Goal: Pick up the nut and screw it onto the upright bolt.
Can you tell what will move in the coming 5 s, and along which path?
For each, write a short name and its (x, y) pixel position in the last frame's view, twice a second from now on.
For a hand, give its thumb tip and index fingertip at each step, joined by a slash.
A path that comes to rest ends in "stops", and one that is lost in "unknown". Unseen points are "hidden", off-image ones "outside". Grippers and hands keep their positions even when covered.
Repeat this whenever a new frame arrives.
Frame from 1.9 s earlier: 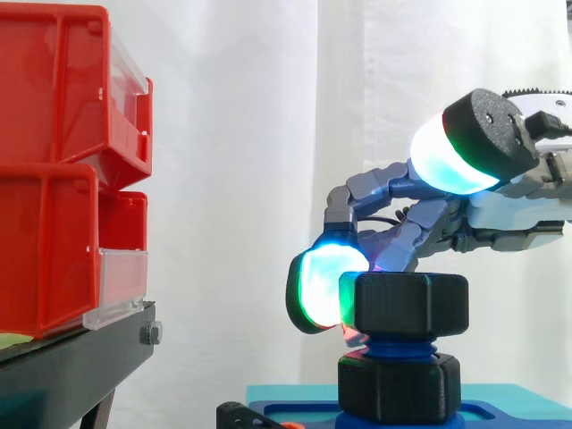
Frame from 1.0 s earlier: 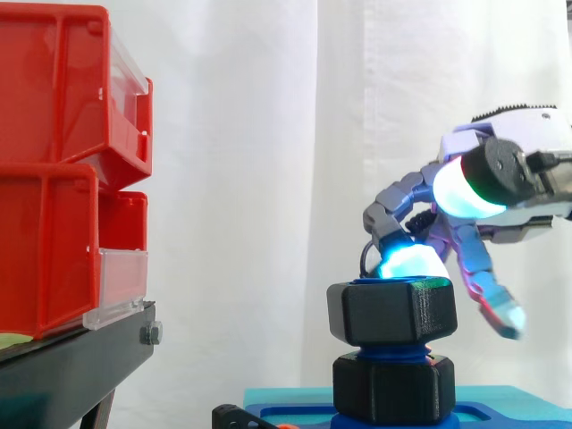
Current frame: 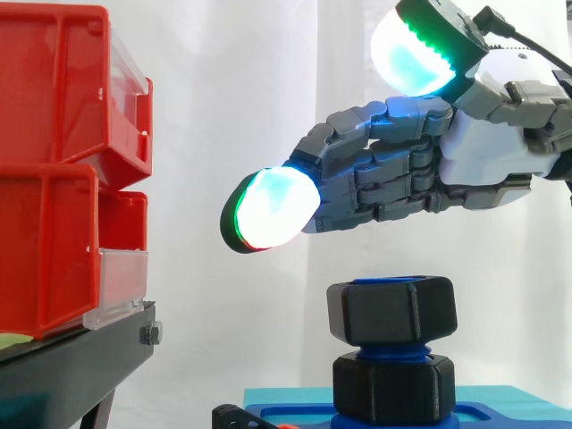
five-fingered robot hand: (385, 72)/(261, 235) (397, 121)/(280, 298) (401, 132)/(294, 309) (398, 164)/(318, 321) (401, 165)/(353, 307) (391, 125)/(311, 265) (381, 94)/(272, 252) (383, 94)/(271, 271) (390, 132)/(280, 316) (388, 146)/(283, 323) (398, 176)/(314, 332)

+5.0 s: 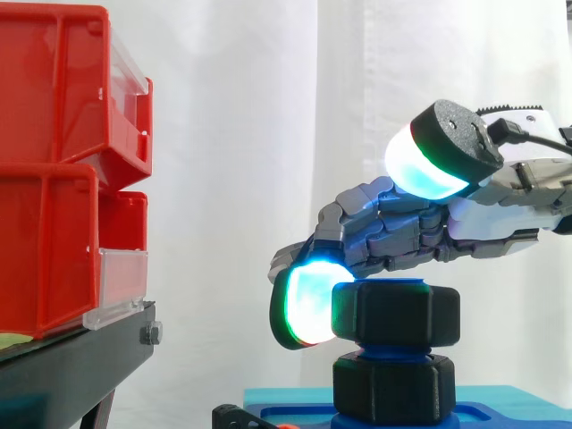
five-fingered robot hand: (398, 176)/(314, 332) (390, 146)/(311, 285) (384, 117)/(294, 255) (383, 88)/(257, 245) (391, 110)/(273, 278) (398, 148)/(296, 308) (400, 166)/(318, 313) (398, 169)/(334, 306) (398, 124)/(300, 267) (402, 120)/(290, 273) (403, 132)/(291, 285)

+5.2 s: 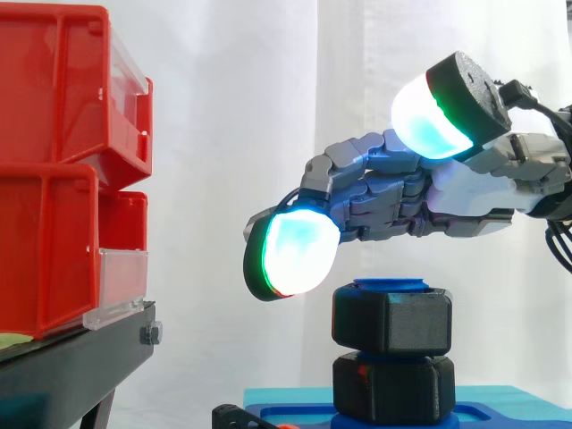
five-fingered robot hand: (402, 132)/(291, 283) (406, 158)/(319, 296) (409, 185)/(346, 309) (407, 176)/(346, 292) (396, 119)/(304, 238) (390, 97)/(267, 230) (402, 154)/(276, 294) (403, 159)/(281, 299) (409, 184)/(307, 318) (410, 197)/(359, 315) (403, 143)/(359, 253)

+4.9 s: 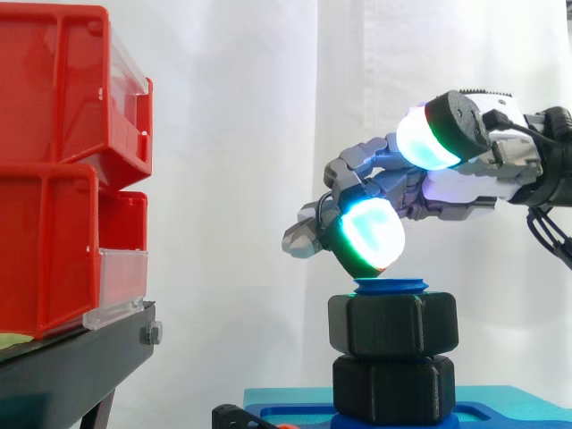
five-fingered robot hand: (405, 152)/(377, 258) (397, 107)/(286, 230) (399, 135)/(273, 290) (410, 157)/(283, 316) (409, 174)/(305, 327) (413, 197)/(346, 323) (417, 187)/(345, 294) (408, 137)/(285, 254) (407, 153)/(282, 282) (414, 180)/(289, 311) (416, 200)/(315, 326)

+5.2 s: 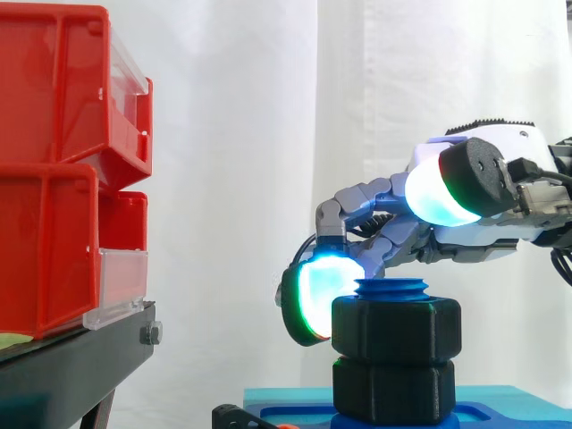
five-fingered robot hand: (414, 205)/(328, 327) (410, 198)/(346, 308) (406, 132)/(309, 239) (422, 112)/(296, 231) (434, 145)/(301, 268) (426, 173)/(290, 297) (414, 199)/(274, 323) (421, 229)/(289, 346) (420, 247)/(318, 351) (425, 248)/(361, 341) (411, 181)/(296, 272)

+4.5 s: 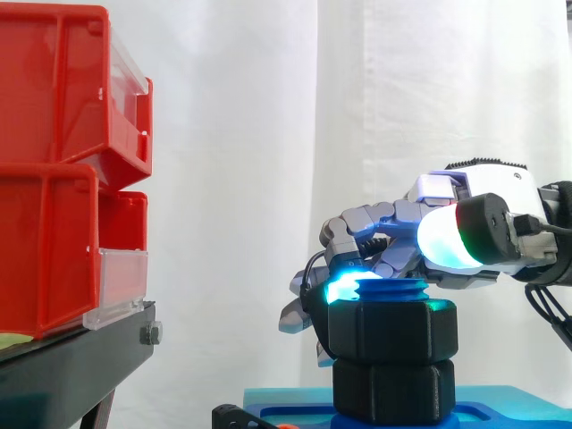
five-fingered robot hand: (425, 248)/(361, 341) (411, 181)/(296, 272) (407, 168)/(274, 266) (409, 191)/(281, 300) (412, 214)/(288, 335) (411, 222)/(312, 340) (410, 226)/(339, 337) (413, 246)/(366, 342) (411, 188)/(307, 290) (404, 161)/(268, 288) (400, 154)/(255, 296)

